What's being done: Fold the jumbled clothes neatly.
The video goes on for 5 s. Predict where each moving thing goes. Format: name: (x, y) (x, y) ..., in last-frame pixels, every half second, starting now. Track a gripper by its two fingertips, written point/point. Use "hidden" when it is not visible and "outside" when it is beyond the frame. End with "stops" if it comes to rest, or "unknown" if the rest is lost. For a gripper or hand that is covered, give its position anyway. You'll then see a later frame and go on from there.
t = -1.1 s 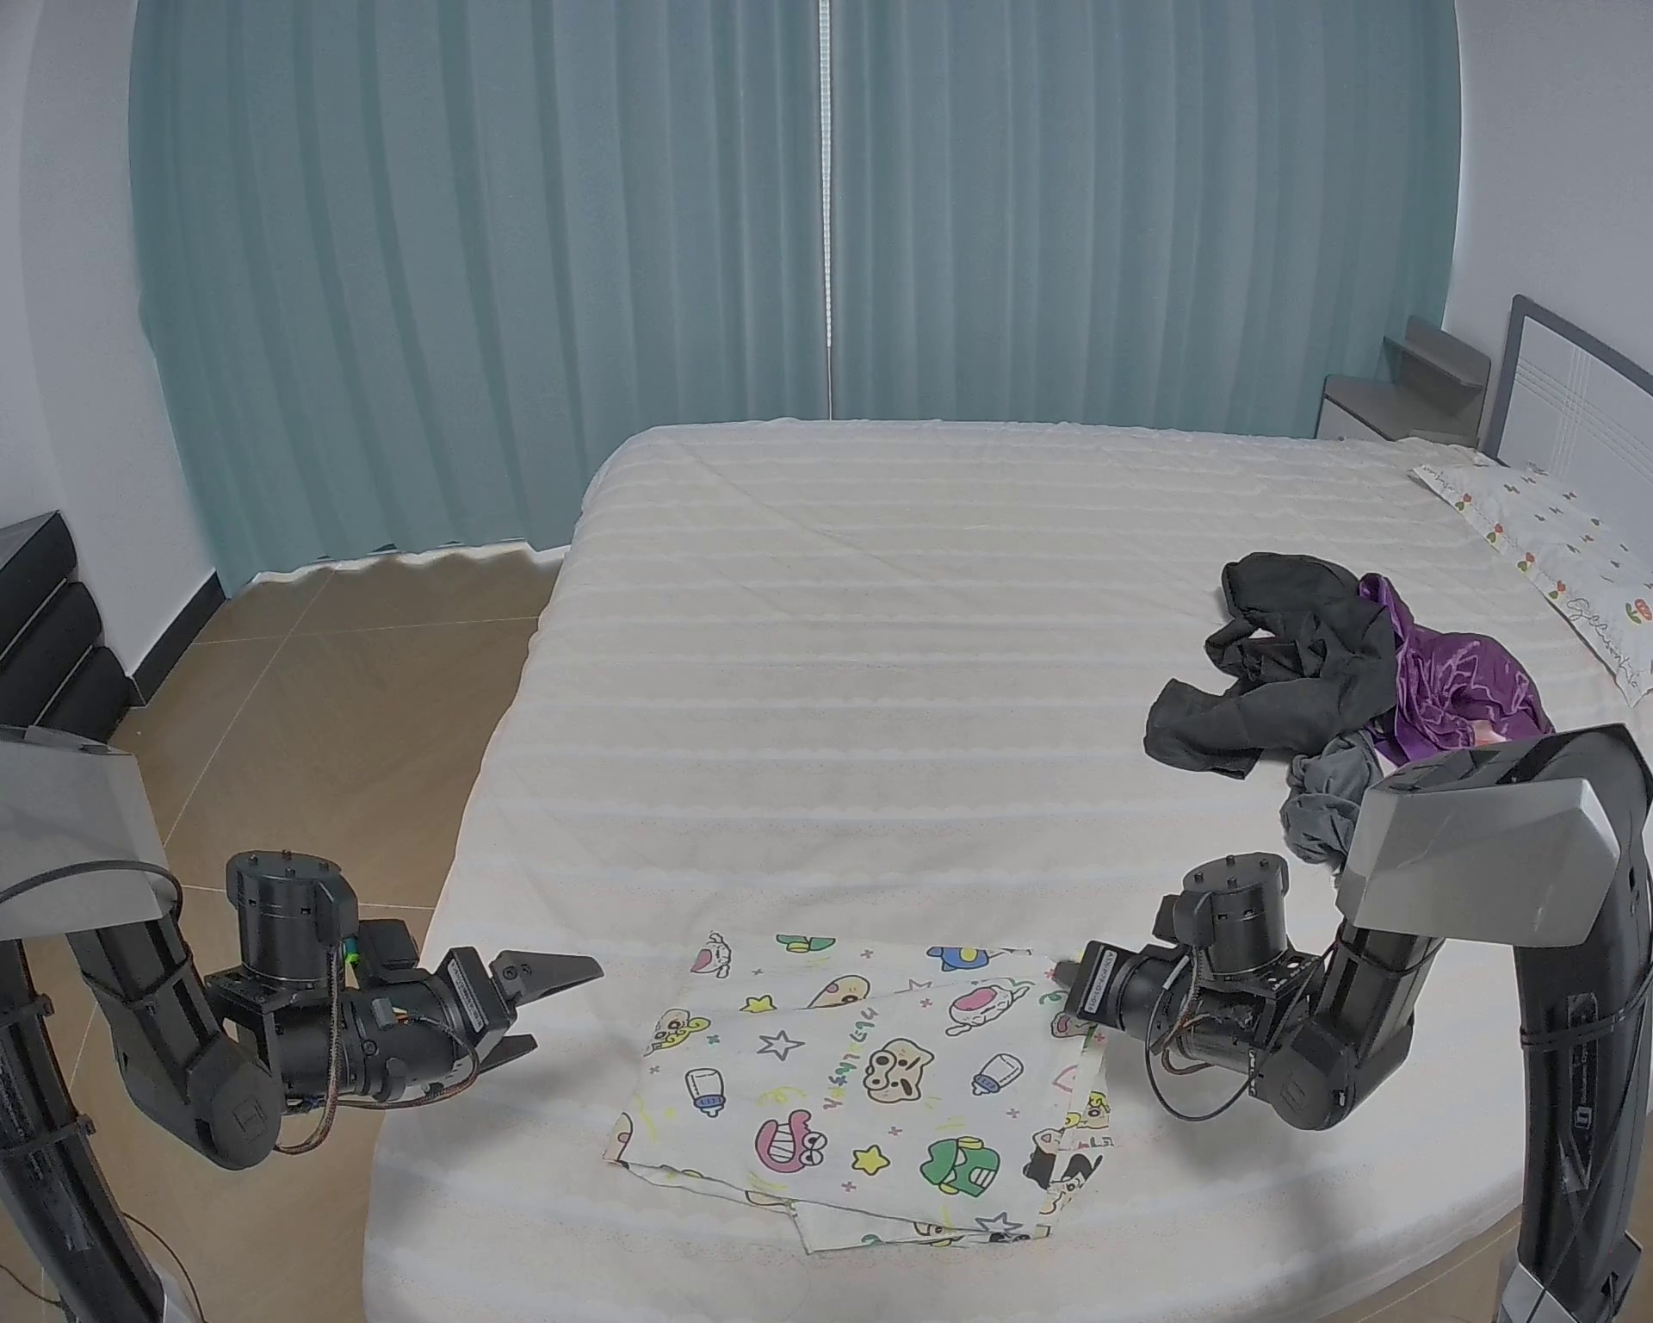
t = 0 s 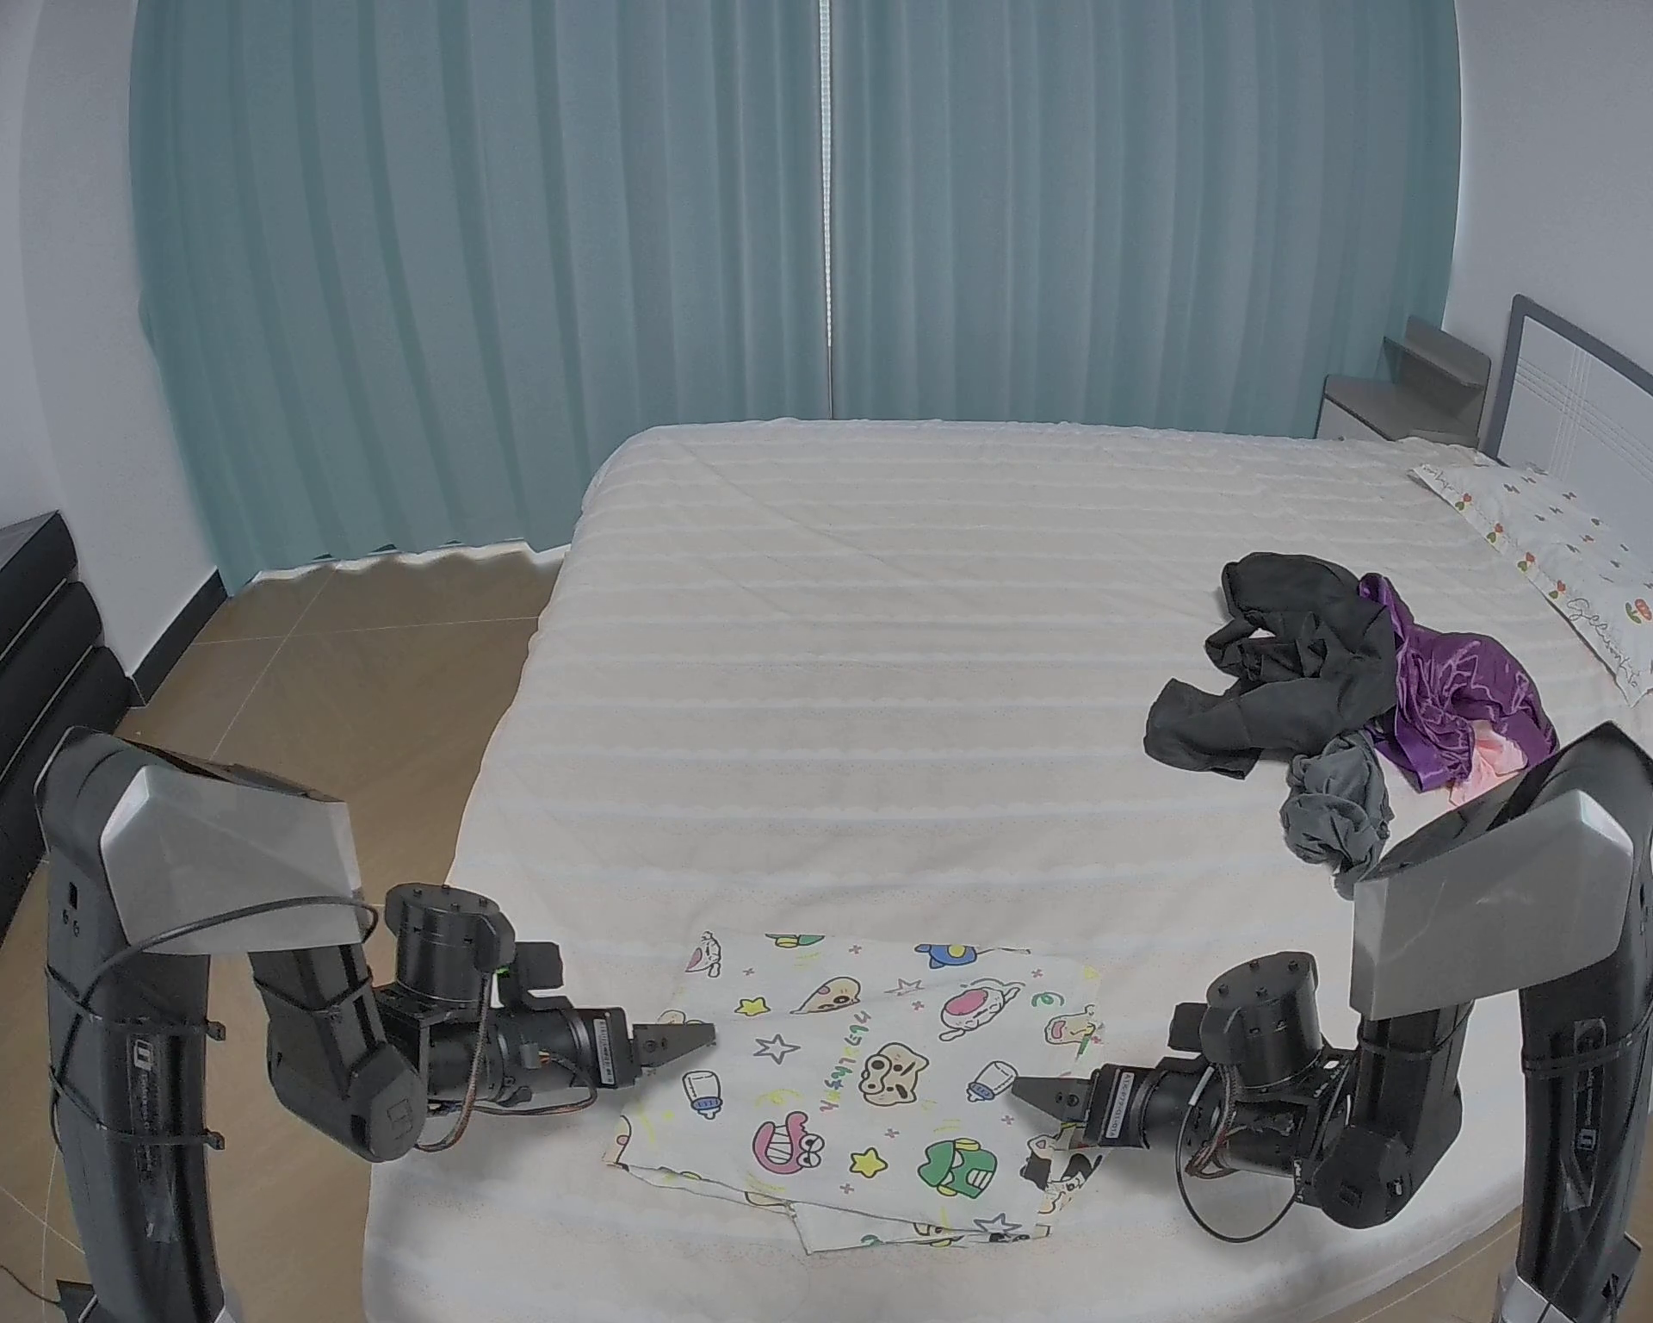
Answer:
robot's left gripper: (626, 1027)/(718, 1029) (673, 1034)/(765, 1038) (729, 1039)/(735, 1040) (735, 1055)/(741, 1056) (727, 1061)/(734, 1062) (727, 1032)/(734, 1032) (724, 1037)/(731, 1036) (720, 1040)/(727, 1040) (717, 1041)/(724, 1041) (687, 1050)/(708, 1047) (603, 1080)/(701, 1061)
robot's right gripper: (1018, 1080)/(1114, 1088) (991, 1077)/(1089, 1081) (1031, 1075)/(1040, 1075) (1041, 1061)/(1048, 1061) (1043, 1051)/(1049, 1051) (1045, 1041)/(1051, 1041) (1060, 1035)/(1066, 1036) (1071, 1031)/(1077, 1032) (1072, 1029)/(1078, 1030) (1069, 1036)/(1079, 1038) (1048, 1069)/(1137, 1083)

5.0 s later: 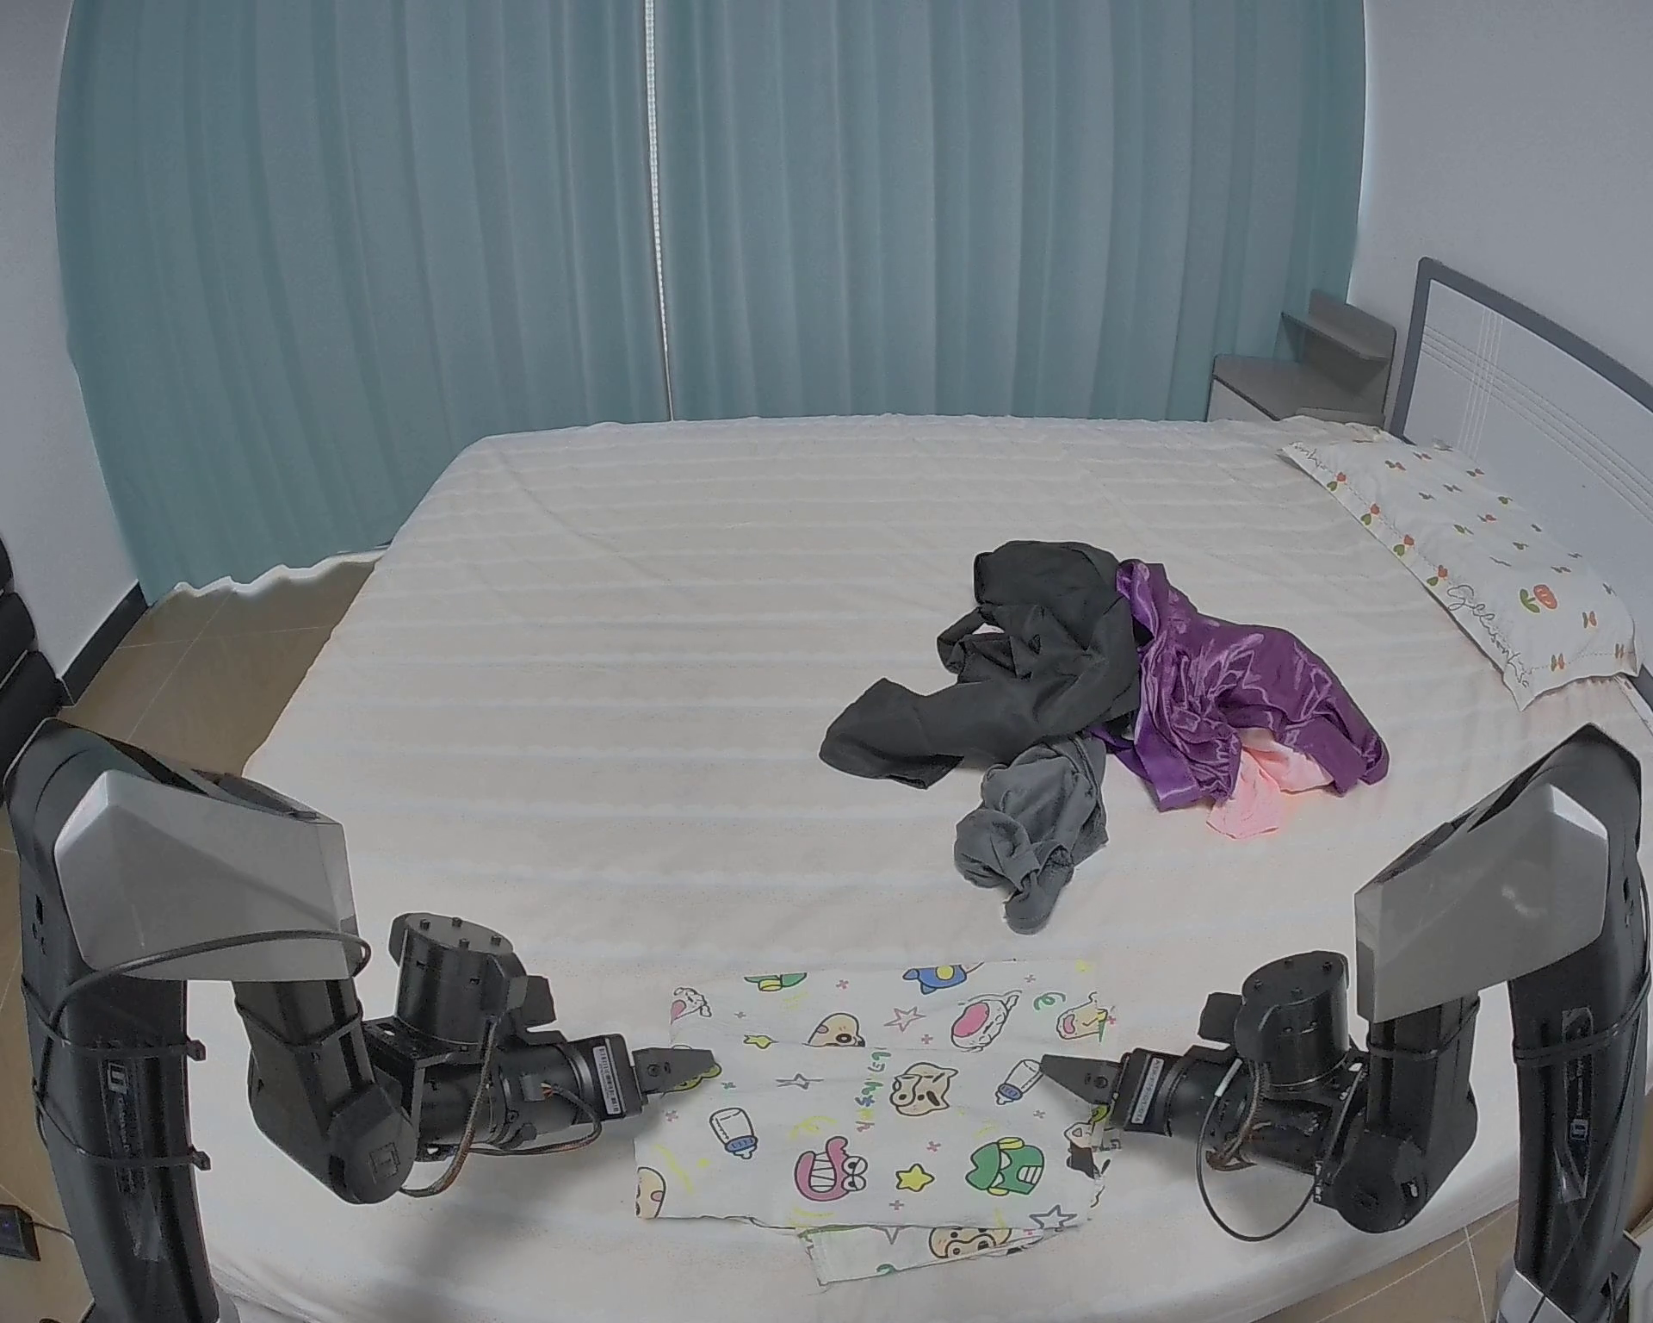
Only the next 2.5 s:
robot's left gripper: (603, 1080)/(701, 1061) (582, 1083)/(676, 1056) (581, 1082)/(673, 1054) (562, 1047)/(653, 1017) (387, 878)/(475, 844) (185, 904)/(294, 902)
robot's right gripper: (1048, 1069)/(1137, 1083) (1038, 1149)/(1104, 1141) (1107, 1164)/(1111, 1163) (1077, 1135)/(1166, 1114) (1241, 888)/(1330, 890) (1436, 909)/(1520, 899)

